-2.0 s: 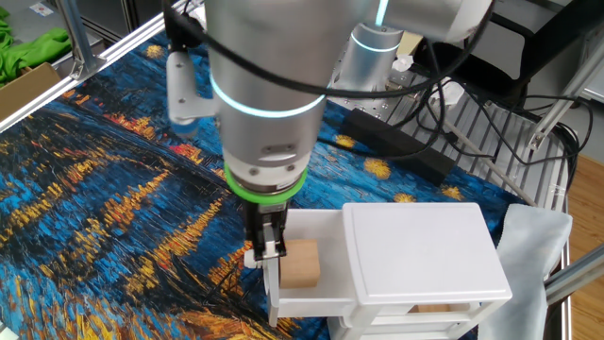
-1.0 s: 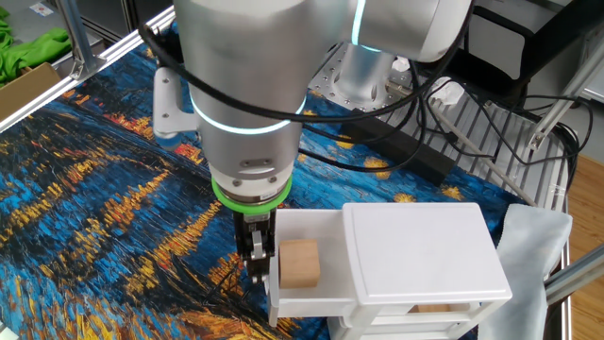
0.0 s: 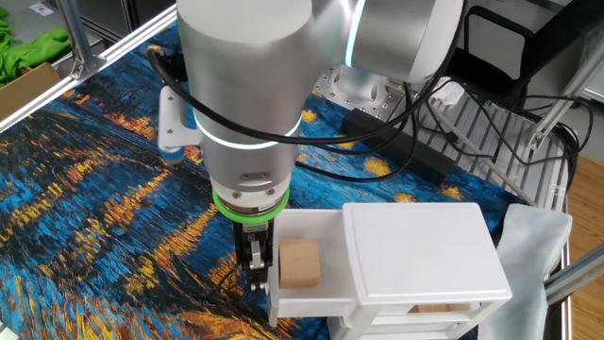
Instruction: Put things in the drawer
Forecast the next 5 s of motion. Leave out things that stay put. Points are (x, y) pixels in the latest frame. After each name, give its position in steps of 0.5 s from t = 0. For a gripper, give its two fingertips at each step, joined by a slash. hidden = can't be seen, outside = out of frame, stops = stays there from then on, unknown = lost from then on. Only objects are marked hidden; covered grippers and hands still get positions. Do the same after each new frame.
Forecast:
white plastic drawer: (336, 263) (336, 264) (337, 265) (337, 265) (339, 266) (341, 266) (345, 266) (353, 265) (358, 264) stops
wooden block: (299, 263) (299, 264) (299, 265) (299, 266) (301, 267) (303, 267) (307, 267) (314, 266) (318, 265) stops
gripper: (254, 281)/(250, 248) (254, 277)/(251, 255) (254, 275)/(251, 256) (253, 273)/(251, 259) (254, 274)/(252, 260) (256, 274)/(254, 261) (261, 273)/(260, 260) (269, 268)/(268, 254) (274, 270)/(272, 257) stops

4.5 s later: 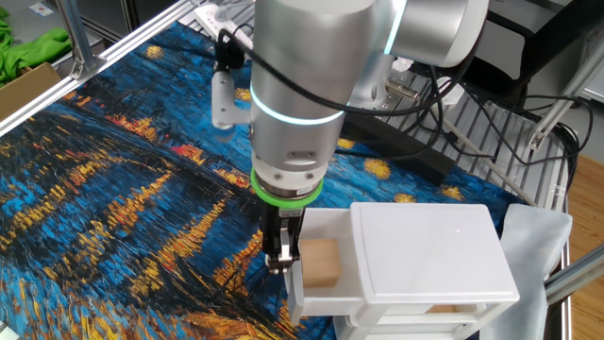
white plastic drawer: (360, 263) (360, 263) (361, 263) (364, 263) (368, 263) (371, 263) (377, 263) (381, 262) (385, 261) (389, 261) (392, 260)
wooden block: (320, 263) (320, 263) (321, 264) (324, 264) (327, 264) (331, 264) (336, 263) (340, 263) (344, 262) (347, 261) (350, 260)
gripper: (275, 268)/(273, 254) (275, 269)/(273, 256) (275, 269)/(274, 256) (277, 270)/(276, 256) (281, 269)/(280, 256) (285, 268)/(284, 254) (291, 266)/(290, 253) (295, 265)/(294, 252) (300, 264)/(299, 251) (304, 262)/(304, 249) (307, 260)/(306, 247)

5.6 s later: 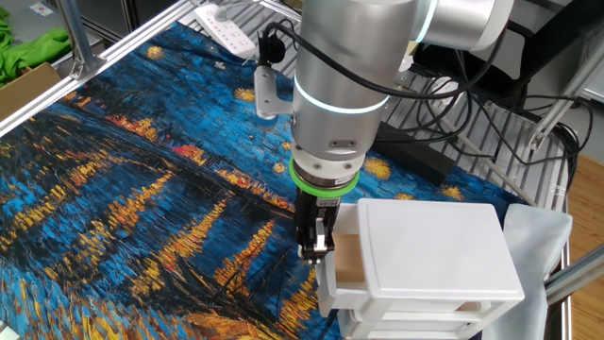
gripper: (308, 260)/(306, 247) (308, 259)/(306, 246) (308, 260)/(306, 247) (309, 256)/(308, 243) (312, 256)/(311, 243) (315, 255)/(314, 242) (316, 254)/(316, 241) (318, 252)/(317, 239) stops

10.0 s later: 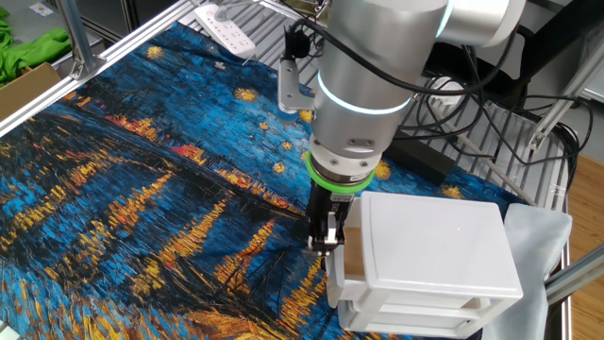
white plastic drawer: (402, 253) (402, 253) (405, 253) (411, 253) (413, 253) (417, 252) (419, 252) (422, 251) (424, 251) stops
wooden block: (359, 250) (359, 250) (361, 251) (366, 251) (369, 250) (371, 249) (373, 249) hidden hidden hidden hidden
gripper: (318, 249)/(317, 237) (318, 250)/(317, 237) (323, 249)/(322, 237) (326, 248)/(325, 236) (329, 248)/(328, 236) (333, 246)/(332, 234) (336, 245)/(335, 233) (338, 244)/(338, 232) (341, 244)/(341, 232) stops

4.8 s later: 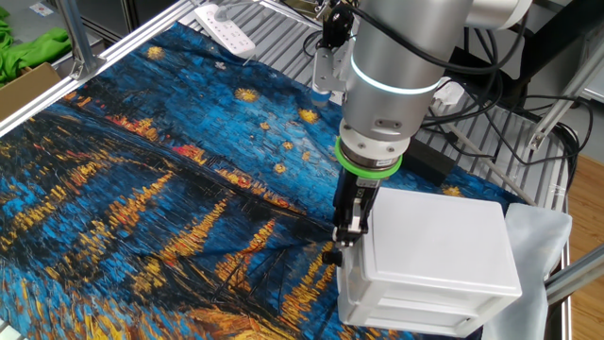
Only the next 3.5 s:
gripper: (343, 243)/(343, 231) (344, 243)/(343, 231) (343, 244)/(344, 231) (344, 250)/(344, 223) (351, 256)/(340, 206) (354, 251)/(332, 205) (346, 243)/(319, 208) (341, 237)/(307, 207)

